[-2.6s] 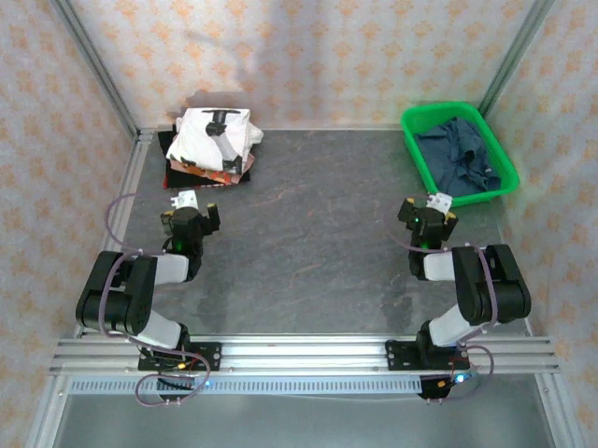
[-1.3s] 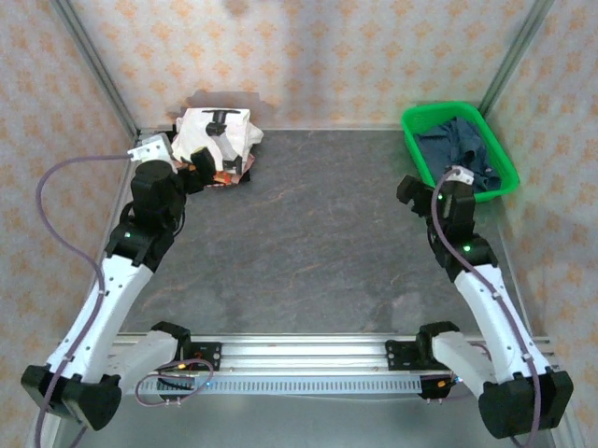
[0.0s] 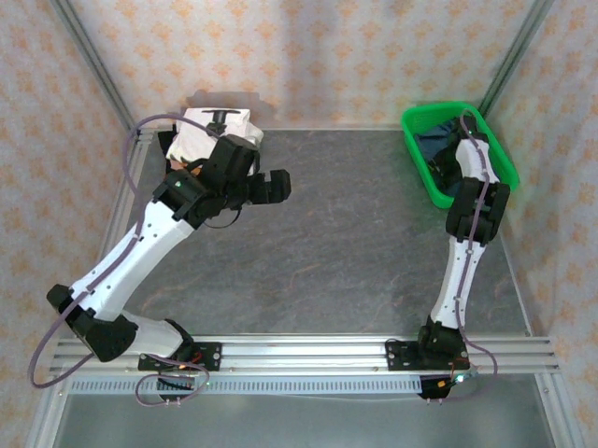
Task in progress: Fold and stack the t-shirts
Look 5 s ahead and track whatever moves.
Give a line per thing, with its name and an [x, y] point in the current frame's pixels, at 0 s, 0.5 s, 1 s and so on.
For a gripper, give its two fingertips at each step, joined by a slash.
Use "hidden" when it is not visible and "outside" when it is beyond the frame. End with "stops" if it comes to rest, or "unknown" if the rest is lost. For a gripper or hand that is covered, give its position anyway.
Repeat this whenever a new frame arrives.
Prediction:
blue t-shirt: [455, 159] [453, 155] [438, 128] [387, 98] [340, 189] [321, 230] [328, 231] stops
robot's left gripper: [245, 185]/[283, 182] [229, 197]/[266, 192] [241, 173]/[277, 166] [197, 112]/[235, 98] [181, 139]/[220, 128] [209, 220]/[243, 212] [232, 240]/[256, 232] [243, 235]/[260, 229] [257, 223]/[257, 223] [253, 203]/[253, 202] [246, 206]/[246, 206]
robot's right gripper: [434, 171]/[442, 182] [438, 158]/[438, 158] [443, 81]/[443, 81] outside [352, 94]/[352, 94] [380, 186]/[380, 186] [387, 194]/[402, 210] [350, 247]/[369, 259] [321, 258]/[342, 265] [300, 264]/[313, 265] [317, 268]/[317, 268]

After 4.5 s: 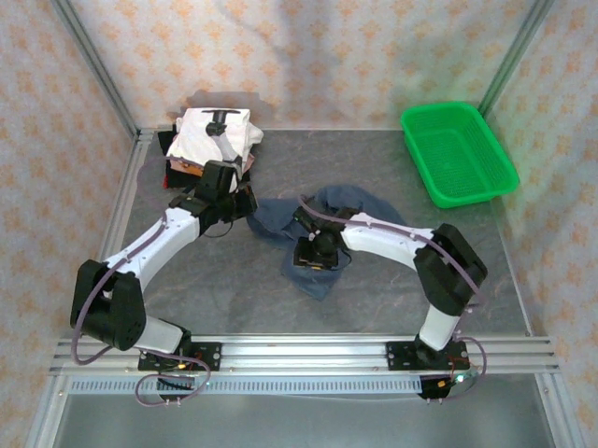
blue t-shirt: [329, 231] [326, 231] [301, 228] [285, 228] [282, 234] [285, 235] [282, 233] [271, 233] [278, 232] [279, 238] [279, 240]
robot's left gripper: [253, 203]/[253, 203] [246, 206]/[246, 206] [232, 191]/[233, 191] [208, 161]/[208, 160] [214, 187]/[214, 187] [210, 203]/[210, 203] [205, 196]/[205, 196] [194, 178]/[194, 178] [191, 143]/[191, 143] [198, 146]/[198, 146] [199, 152]/[199, 152]
robot's right gripper: [300, 264]/[313, 265] [317, 267]/[317, 267] [327, 227]/[327, 227] [359, 190]/[359, 190] [287, 262]/[306, 260] [279, 278]/[293, 272] [302, 245]/[302, 245] [348, 232]/[348, 232] [382, 268]/[382, 268] [363, 240]/[385, 253] [351, 226]/[366, 231]

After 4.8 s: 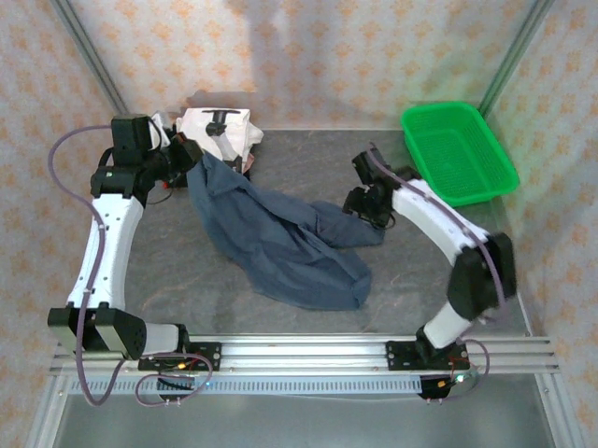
blue t-shirt: [279, 240] [279, 240] [279, 240] [279, 241] [277, 237] [297, 221] [268, 158] [280, 184] [292, 223] [289, 233] [286, 234]
robot's left gripper: [200, 150]/[200, 150] [199, 153]/[199, 153] [199, 156]/[200, 156] [198, 158]/[198, 158] [196, 146]/[196, 146] [242, 120]/[243, 120] [188, 23]/[188, 23] [181, 53]/[181, 53] [218, 211]/[218, 211] [209, 243]/[209, 243] [210, 248]/[210, 248]
robot's right gripper: [351, 212]/[372, 220] [355, 223]/[367, 227] [352, 217]/[364, 222] [360, 225]/[360, 225] [377, 198]/[377, 198] [418, 200]/[418, 200] [427, 150]/[427, 150] [422, 217]/[422, 217] [397, 222]/[413, 234] [345, 226]/[357, 233] [346, 232]/[356, 235]

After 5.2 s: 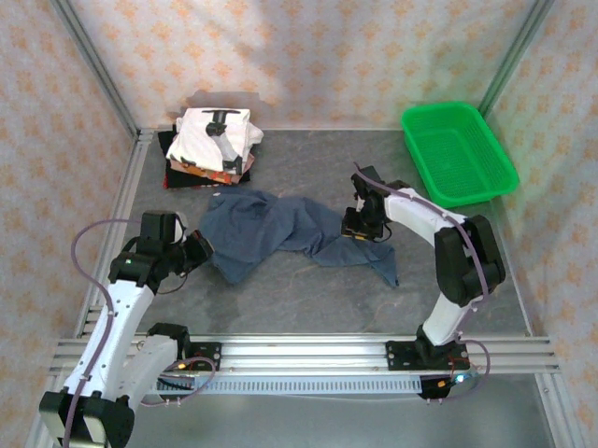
blue t-shirt: [286, 234] [286, 235] [285, 235] [288, 224] [297, 191] [302, 178] [297, 205] [292, 232] [286, 239] [284, 240] [286, 226]
robot's left gripper: [210, 249]/[210, 249] [209, 252]/[209, 252] [209, 254]/[209, 254] [208, 251]/[208, 251] [190, 177]/[190, 177] [131, 76]/[131, 75] [161, 124]/[161, 124] [191, 213]/[192, 213] [197, 246]/[197, 246] [198, 249]/[199, 248] [198, 251]/[198, 251]
robot's right gripper: [346, 234]/[356, 236] [342, 234]/[349, 236] [344, 235]/[350, 236] [352, 224]/[352, 224] [384, 159]/[384, 159] [448, 79]/[448, 79] [408, 164]/[408, 164] [386, 227]/[386, 227] [380, 222]/[393, 230] [383, 262]/[392, 269] [381, 257]/[388, 263]

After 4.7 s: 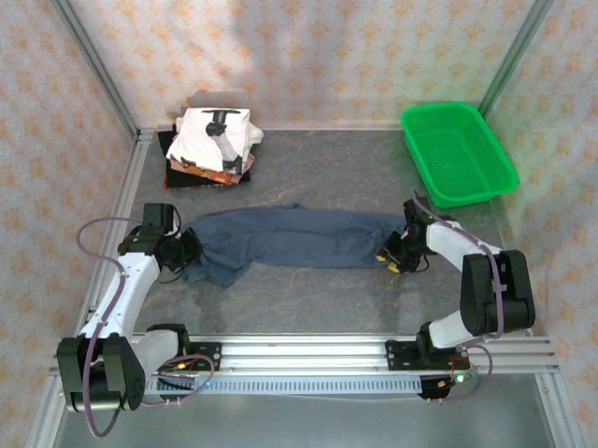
blue t-shirt: [284, 240] [288, 214] [292, 188] [296, 162] [304, 109] [300, 84] [277, 129] [290, 187] [317, 224] [328, 221] [322, 207]
robot's left gripper: [198, 251]/[198, 251] [198, 252]/[198, 252] [182, 198]/[182, 198] [168, 61]/[168, 61] [171, 14]/[171, 14] outside [72, 7]/[72, 7] [110, 57]/[110, 56] [203, 134]/[203, 134] [216, 136]/[216, 136] [151, 110]/[151, 110]
robot's right gripper: [381, 259]/[389, 266] [384, 259]/[386, 260] [403, 196]/[403, 196] [430, 85]/[430, 85] [464, 40]/[464, 40] [486, 40]/[486, 40] [479, 82]/[479, 82] [461, 125]/[461, 125] [441, 187]/[441, 187] [454, 182]/[454, 182] [474, 178]/[474, 178]

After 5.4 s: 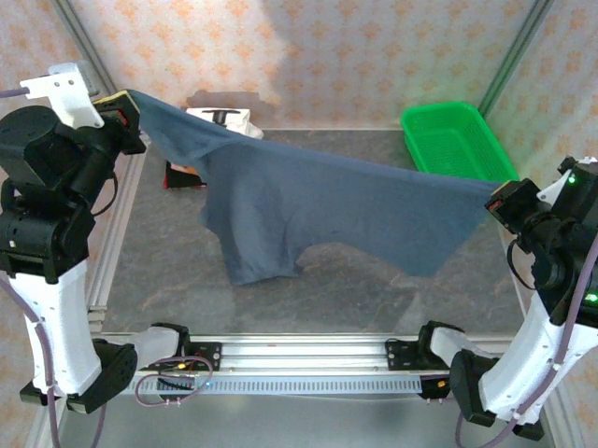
blue t-shirt: [313, 196] [335, 209] [356, 222] [365, 230] [364, 238] [362, 242] stops
robot's left gripper: [123, 95]/[124, 95] [182, 127]/[182, 127] [253, 126]/[253, 126] [277, 125]/[277, 125] [264, 149]/[264, 149] [269, 163]/[270, 163] [271, 173]/[272, 173] [272, 185]/[272, 185] [272, 193]/[272, 193] stops
robot's right gripper: [504, 189]/[504, 189] [485, 211]/[485, 211] [491, 204]/[491, 204] [500, 203]/[500, 203] [493, 223]/[493, 223] [487, 241]/[487, 241] [482, 248]/[482, 248] [476, 257]/[476, 257] [472, 260]/[475, 262] [458, 222]/[476, 242] [435, 213]/[450, 234]

